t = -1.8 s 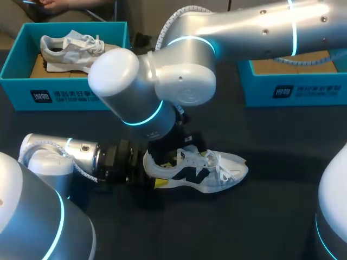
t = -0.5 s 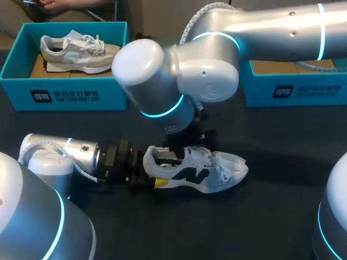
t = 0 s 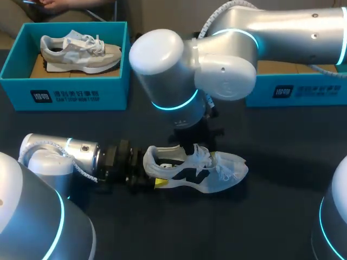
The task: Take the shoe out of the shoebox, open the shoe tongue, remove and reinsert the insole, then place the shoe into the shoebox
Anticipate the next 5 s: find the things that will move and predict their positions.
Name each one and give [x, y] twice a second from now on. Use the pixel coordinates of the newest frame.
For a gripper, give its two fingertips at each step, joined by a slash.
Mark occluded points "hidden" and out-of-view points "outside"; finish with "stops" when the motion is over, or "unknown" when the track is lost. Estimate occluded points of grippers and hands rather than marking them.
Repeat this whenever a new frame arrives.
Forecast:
robot's right gripper: [198, 157]/[211, 155] [201, 156]/[202, 156] [212, 156]/[213, 155] [229, 156]/[230, 156] [233, 164]/[241, 163] [230, 161]/[255, 160] [231, 153]/[255, 142] [207, 149]/[219, 135] [188, 140]/[188, 140] [173, 152]/[173, 152] [169, 152]/[169, 152]

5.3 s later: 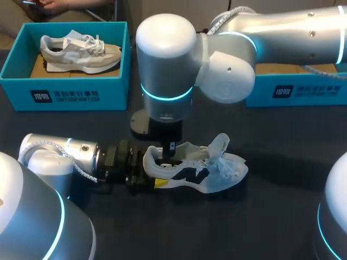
robot's right gripper: [169, 157]/[169, 157] [171, 159]/[171, 159] [173, 163]/[173, 163] [179, 164]/[179, 164] [189, 162]/[189, 161] [193, 169]/[193, 161] [193, 176]/[193, 169] [191, 176]/[191, 174] [193, 173]/[193, 173] [195, 168]/[195, 168] [187, 168]/[186, 163]

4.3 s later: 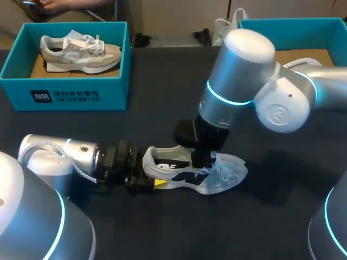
black insole: [194, 173] [194, 173] [194, 173] [194, 173] [193, 173] [193, 172] [193, 171] [194, 168] [195, 166] [193, 163] [191, 163]
robot's right gripper: [193, 170]/[193, 170] [190, 166]/[190, 164] [187, 170]/[187, 162] [189, 172]/[189, 161] [188, 177]/[188, 170] [186, 177]/[186, 175] [187, 169]/[187, 167] [192, 166]/[192, 164] [194, 162]/[194, 160] [192, 157]/[192, 155] [193, 156]/[193, 154]

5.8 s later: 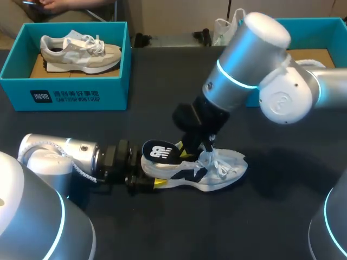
black insole: [187, 161] [186, 160] [185, 159] [185, 159] [185, 159] [185, 159] [185, 159] [185, 159] [183, 158] [180, 157] [178, 157]
robot's right gripper: [183, 157]/[182, 154] [184, 159]/[177, 142] [178, 153]/[172, 140] [177, 154]/[169, 137] [177, 148]/[171, 137] [173, 146]/[169, 141] [171, 151]/[167, 148] [169, 154]/[166, 152] [170, 154]/[169, 154] [162, 152]/[162, 152] [165, 152]/[160, 149]

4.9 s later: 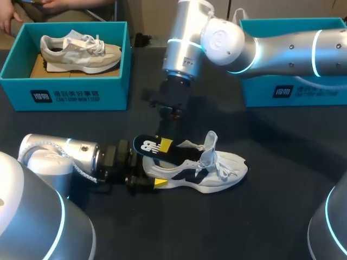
black insole: [178, 157] [178, 157] [178, 157] [173, 153] [169, 150] [157, 136] [154, 123] [151, 114] [160, 106] [178, 98] [192, 93]
robot's right gripper: [163, 152]/[159, 150] [170, 157]/[162, 153] [169, 161]/[164, 159] [164, 158]/[163, 158] [155, 150]/[155, 150] [144, 146]/[144, 145] [144, 128]/[144, 128] [136, 110]/[135, 110] [141, 107]/[140, 106] [165, 100]/[165, 99] [172, 82]/[172, 81]

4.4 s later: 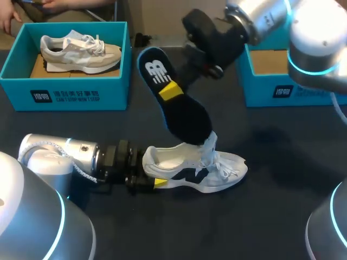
black insole: [176, 99] [189, 94] [203, 89] [219, 89] [227, 93] [230, 93] stops
robot's left gripper: [168, 160]/[167, 181] [168, 160]/[167, 181] [168, 160]/[167, 181] [168, 160]/[167, 181] [168, 160]/[167, 181] [168, 160]/[167, 181] [163, 159]/[162, 182] [156, 155]/[155, 178] [151, 158]/[150, 181] [148, 154]/[146, 177] [149, 150]/[148, 173]
robot's right gripper: [162, 98]/[161, 97] [169, 89]/[168, 88] [191, 87]/[190, 87] [204, 79]/[204, 78] [213, 82]/[213, 81] [216, 81]/[216, 81] stops

